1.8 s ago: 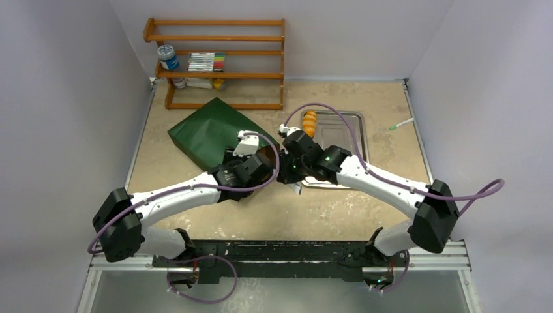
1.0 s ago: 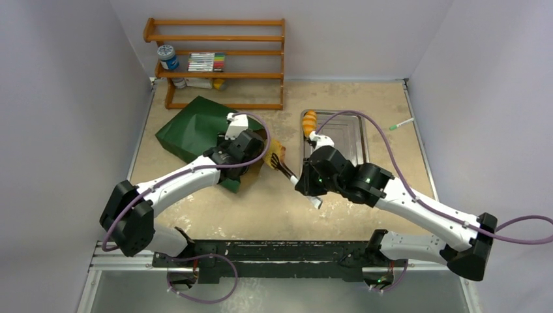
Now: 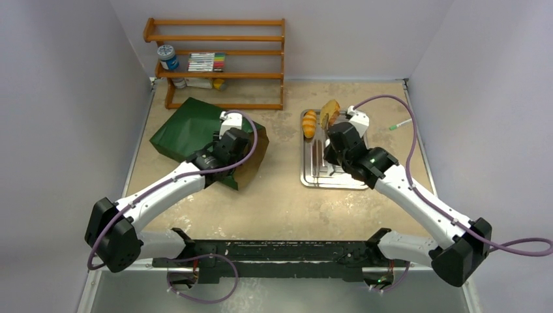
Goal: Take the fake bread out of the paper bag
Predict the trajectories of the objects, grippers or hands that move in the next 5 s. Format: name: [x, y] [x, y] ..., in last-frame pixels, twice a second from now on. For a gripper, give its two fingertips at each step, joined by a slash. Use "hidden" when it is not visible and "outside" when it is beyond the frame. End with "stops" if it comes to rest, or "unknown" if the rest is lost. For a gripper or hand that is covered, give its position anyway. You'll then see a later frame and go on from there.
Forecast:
fake bread slice: [329, 112] [326, 118] [326, 121] [327, 125] stops
robot's right gripper: [329, 150]/[332, 151] [327, 149]/[330, 150] [328, 152]/[331, 153] [325, 153]/[333, 156] [329, 157]/[337, 160] [333, 159]/[340, 163] [329, 149]/[336, 153] [331, 150]/[339, 154] [334, 157]/[342, 161] [334, 157]/[340, 160] [335, 149]/[341, 152]

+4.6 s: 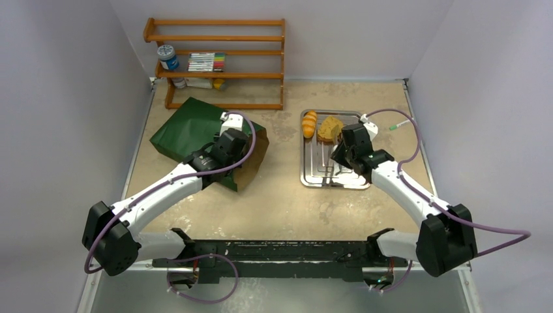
white-handled tongs: [337, 154] [338, 150] [341, 152] [313, 157] [290, 166] [271, 175] [252, 185] [245, 179] [245, 176] [244, 179] [243, 181]
robot's left gripper: [226, 153]/[236, 154] [226, 153]/[236, 154] [226, 153]/[236, 154] [225, 154]/[232, 155] [222, 156]/[227, 157] [216, 158]/[221, 159] [217, 161]/[221, 162] [224, 158]/[227, 158] [231, 156]/[234, 156] stops
robot's right gripper: [335, 154]/[341, 157] [336, 148]/[343, 151] [340, 150]/[346, 154] [315, 157]/[321, 158] [284, 181]/[289, 180] [262, 193]/[267, 192] [249, 192]/[253, 191] [245, 183]/[251, 181] [245, 178]/[251, 178] [246, 183]/[252, 183] [243, 184]/[248, 184]

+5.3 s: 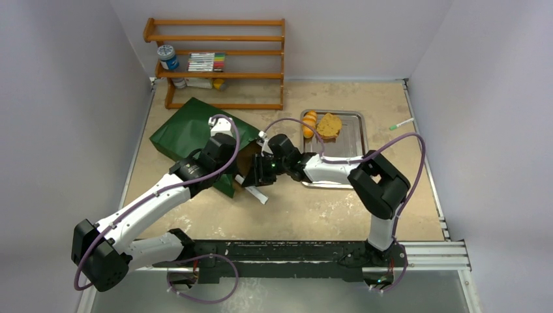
robot's left gripper: [232, 160]/[235, 160] [234, 158]/[237, 159] [234, 158]/[237, 158] [235, 159]/[238, 159] [226, 157]/[245, 157] [242, 161]/[261, 165] [225, 157]/[247, 158] [225, 160]/[246, 162] [232, 164]/[234, 164] [224, 164]/[225, 164] [227, 168]/[227, 168]

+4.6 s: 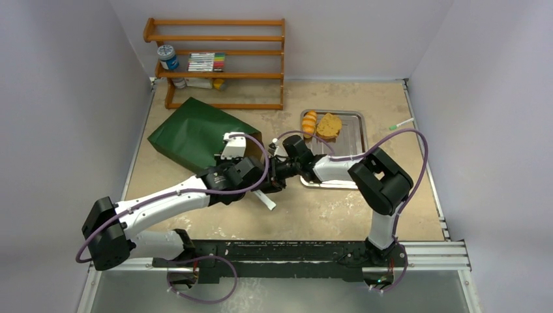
green paper bag: [206, 142] [207, 143] [205, 144] [203, 145] [200, 147] [198, 149] [197, 149] [194, 146] stops
white-handled tongs: [251, 186] [248, 182] [243, 183] [239, 183] [235, 182] [237, 181] [251, 183] [265, 180] [277, 174] [295, 164] [319, 151]
fake bread slice: hidden hidden hidden hidden hidden hidden hidden [243, 145] [251, 142] [277, 132] [313, 117]
robot's left gripper: [223, 164]/[224, 164] [228, 168]/[228, 168] [230, 166]/[231, 166] [232, 167]/[233, 167] [233, 170]/[233, 170] [232, 171]/[233, 171] [227, 169]/[228, 169] [221, 166]/[222, 166] [221, 161]/[221, 161] [215, 155]/[215, 155] [216, 157]/[217, 157]
robot's right gripper: [252, 189]/[256, 192] [247, 187]/[251, 190] [244, 191]/[248, 194] [240, 188]/[245, 192] [235, 187]/[239, 190] [238, 192]/[238, 192] [255, 187]/[255, 187] [267, 187]/[267, 187] [277, 179]/[277, 180] [295, 173]/[295, 173] [318, 155]/[318, 156]

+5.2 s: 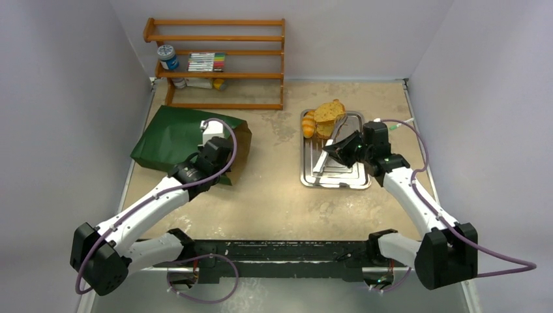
white-handled tongs: [329, 146] [332, 149] [332, 151] [333, 154] [334, 156] [335, 160] [335, 160] [333, 161] [328, 165] [322, 169] [303, 174]
fake bread slice: [329, 112] [331, 117] [331, 122] [330, 124] stops
robot's right gripper: [326, 150]/[326, 151] [328, 152]/[328, 153] [329, 156]/[330, 157] [329, 158]/[331, 162] [330, 159]/[333, 164] [330, 164]/[333, 169] [330, 165]/[333, 171] [330, 166]/[333, 171] [331, 167]/[334, 172] [333, 171]/[336, 175] [303, 180]/[307, 183]

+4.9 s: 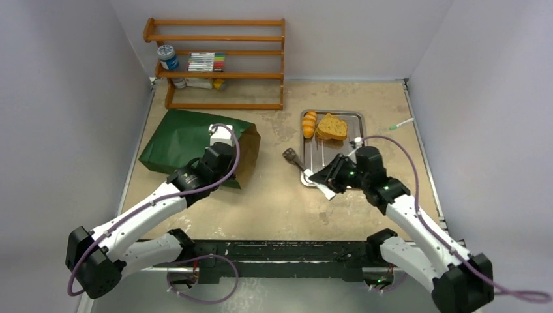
green paper bag: [200, 147] [202, 149] [204, 151] [206, 153] [205, 157] [203, 160] [200, 159] [196, 159] stops
white-handled tongs: [308, 174] [277, 176] [268, 179] [259, 182] [254, 179] [248, 177] [241, 177] [233, 178] [227, 179] [241, 181] [265, 177]
robot's left gripper: [229, 163]/[230, 163] [227, 169]/[228, 169] [233, 176]/[234, 176] [229, 176]/[229, 176] [217, 184]/[217, 184] [217, 186]/[217, 186] [227, 181]/[228, 180] [231, 180]/[232, 180] [231, 181]/[232, 181] [226, 177]/[227, 177] [222, 175]/[222, 175]
robot's right gripper: [310, 178]/[313, 181] [279, 178]/[282, 180] [264, 179]/[267, 180] [261, 185]/[264, 186] [259, 183]/[262, 184] [251, 179]/[253, 180] [246, 180]/[249, 181] [234, 179]/[238, 181] [228, 180]/[229, 181] [245, 184]/[245, 184] [270, 181]/[271, 181]

